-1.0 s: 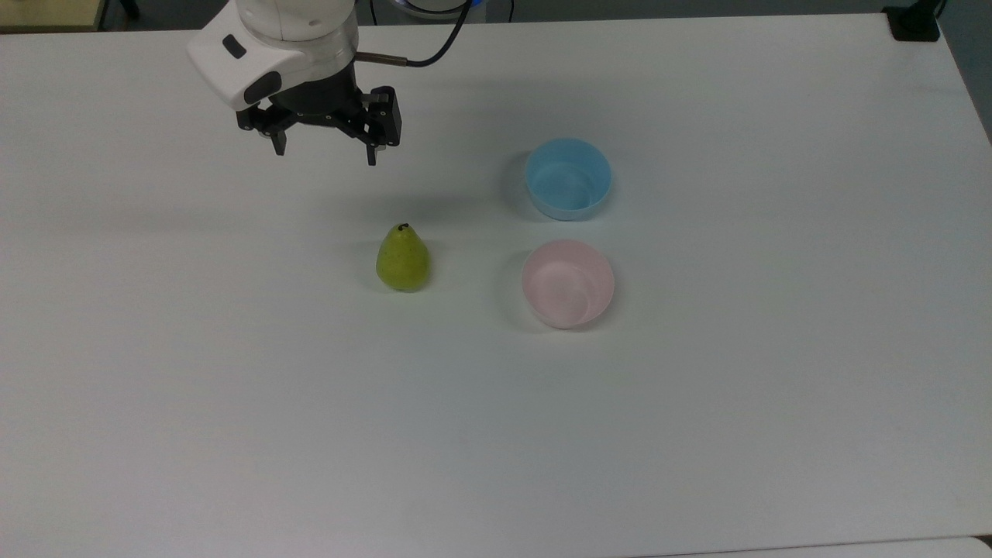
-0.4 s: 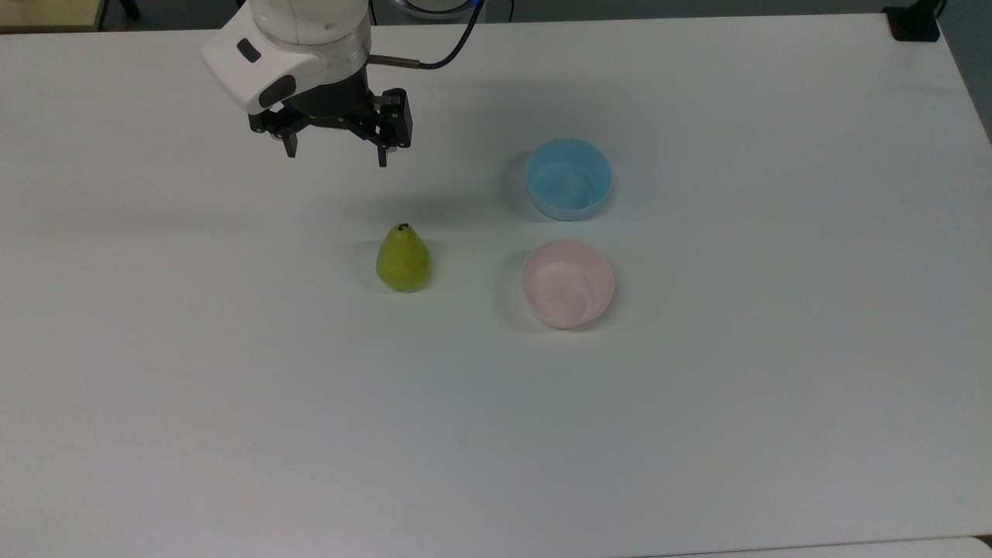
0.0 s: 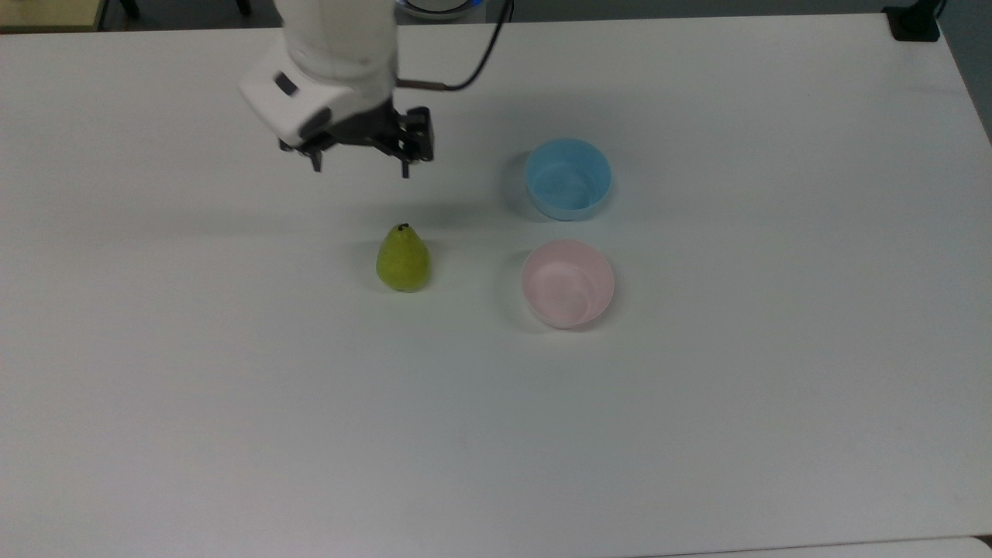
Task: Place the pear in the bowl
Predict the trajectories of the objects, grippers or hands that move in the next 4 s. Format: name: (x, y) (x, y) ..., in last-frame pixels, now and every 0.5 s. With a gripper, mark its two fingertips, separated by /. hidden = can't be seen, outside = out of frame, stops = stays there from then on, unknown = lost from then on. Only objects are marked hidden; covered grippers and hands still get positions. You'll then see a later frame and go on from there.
green pear: (403, 260) (403, 260) (403, 260) (421, 255) (474, 246) (543, 262) (558, 291) stops
gripper: (326, 166)/(404, 172) (380, 233)/(450, 232) (378, 250)/(435, 246) (379, 253)/(422, 250) (410, 234)/(458, 230) (531, 245)/(575, 240) (536, 276)/(595, 271) (487, 244)/(565, 244) (317, 112)/(399, 119)

